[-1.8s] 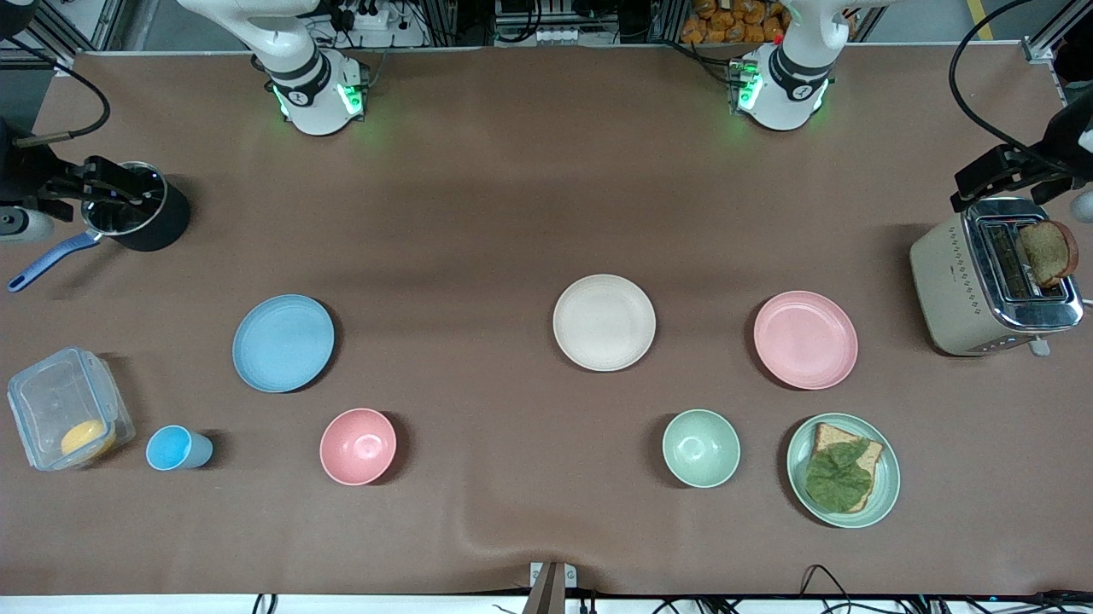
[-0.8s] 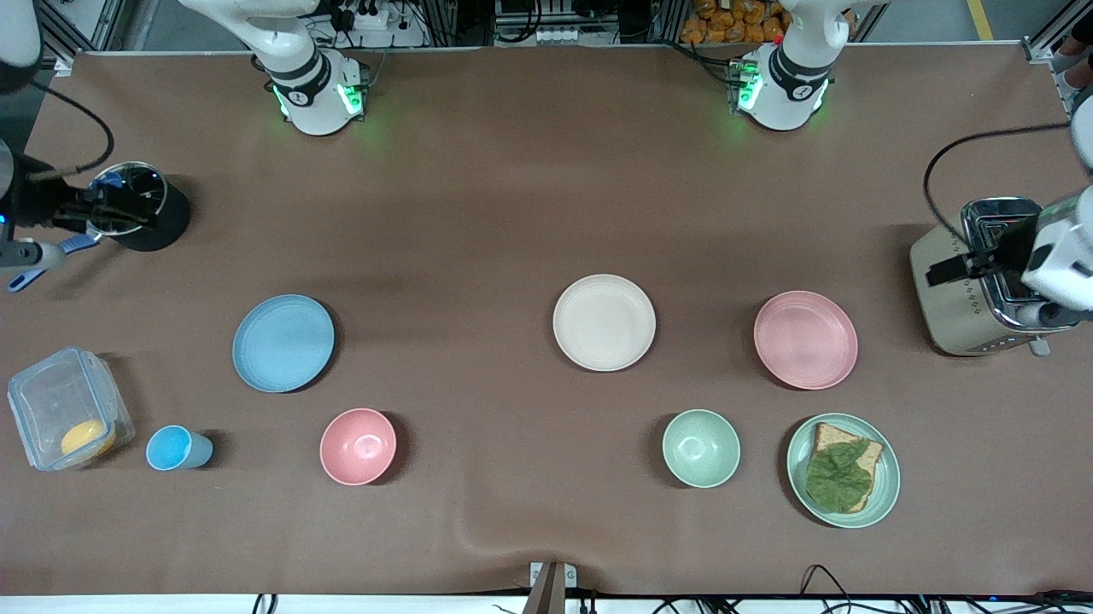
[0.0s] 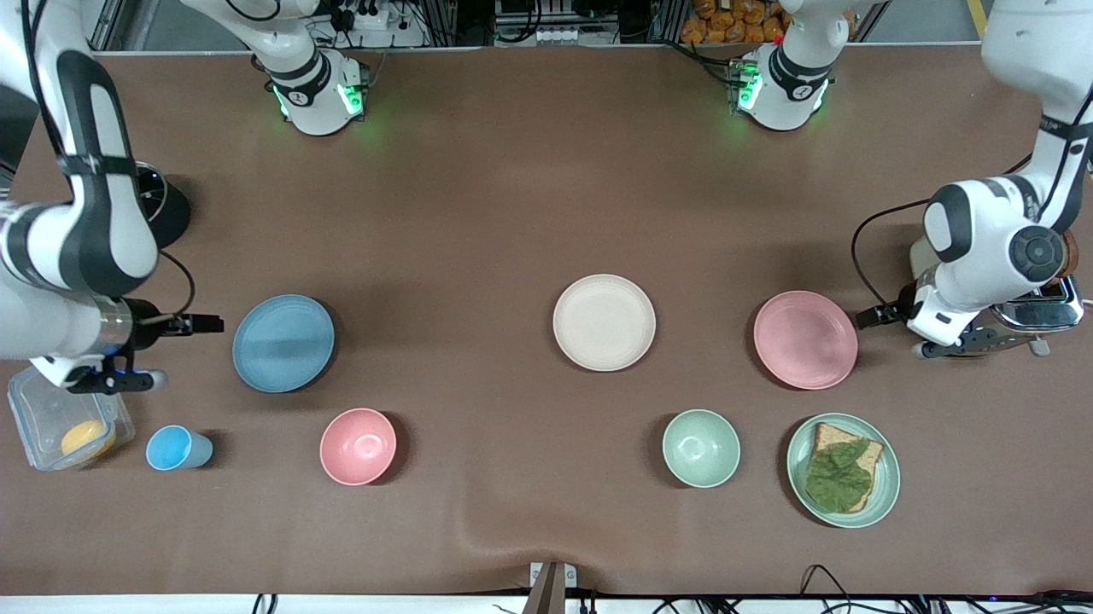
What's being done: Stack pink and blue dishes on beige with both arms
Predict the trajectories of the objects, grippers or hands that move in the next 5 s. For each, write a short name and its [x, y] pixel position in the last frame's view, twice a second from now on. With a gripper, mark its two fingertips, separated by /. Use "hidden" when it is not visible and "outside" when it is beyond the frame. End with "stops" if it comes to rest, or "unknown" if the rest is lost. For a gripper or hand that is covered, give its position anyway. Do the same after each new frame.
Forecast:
blue plate: [284, 343] [284, 343] [284, 343] [285, 342] [289, 338] [301, 334] [313, 329] [318, 327] [325, 327] [342, 327] [377, 324]
pink plate: [806, 339] [809, 339] [812, 338] [813, 339] [803, 347] [735, 341] [655, 332] [621, 326] [610, 319] [602, 319] [595, 321]
robot's left gripper: [863, 326]/[905, 315] [852, 331]/[893, 321] [846, 332]/[882, 322] [855, 330]/[863, 328] [858, 337]/[861, 336] [772, 327]/[775, 326] [685, 311]/[688, 310] [664, 302]/[667, 301] [652, 296]/[654, 295] [643, 296]/[646, 295] [634, 296]/[637, 295]
robot's right gripper: [171, 329]/[220, 327] [184, 342]/[228, 337] [214, 333]/[255, 328] [239, 330]/[252, 328] [242, 341]/[244, 340] [204, 349]/[206, 348] [260, 348]/[263, 347] [259, 349]/[261, 348] [265, 348]/[267, 347] [285, 344]/[287, 343] [328, 335]/[330, 334]

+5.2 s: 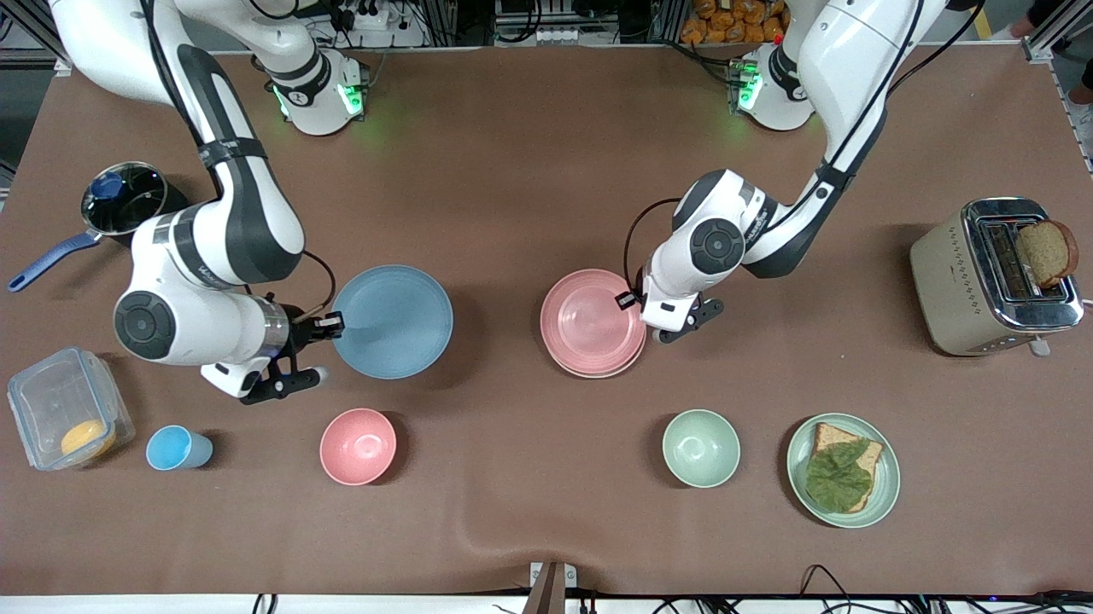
blue plate: [391, 322] [434, 314] [525, 315] [577, 325] [586, 327] stops
robot's left gripper: [632, 298]/[637, 295] [628, 317]/[658, 298] [765, 343]/[808, 315] [934, 289]/[1003, 278] [1003, 266]/[1076, 257] [1002, 247]/[1075, 239] [1013, 233]/[1088, 225] [1012, 233]/[1088, 225] [1012, 233]/[1087, 225] [1021, 231]/outside [1030, 228]/outside
robot's right gripper: [334, 332]/[337, 332] [370, 321]/[373, 320] [485, 302]/[487, 302] [498, 312]/[526, 315] [306, 345]/[355, 336] [157, 317]/[214, 304] [64, 267]/[131, 257] [65, 234]/[131, 231] [72, 232]/[137, 229] [86, 230]/[152, 225] [89, 225]/[155, 221]

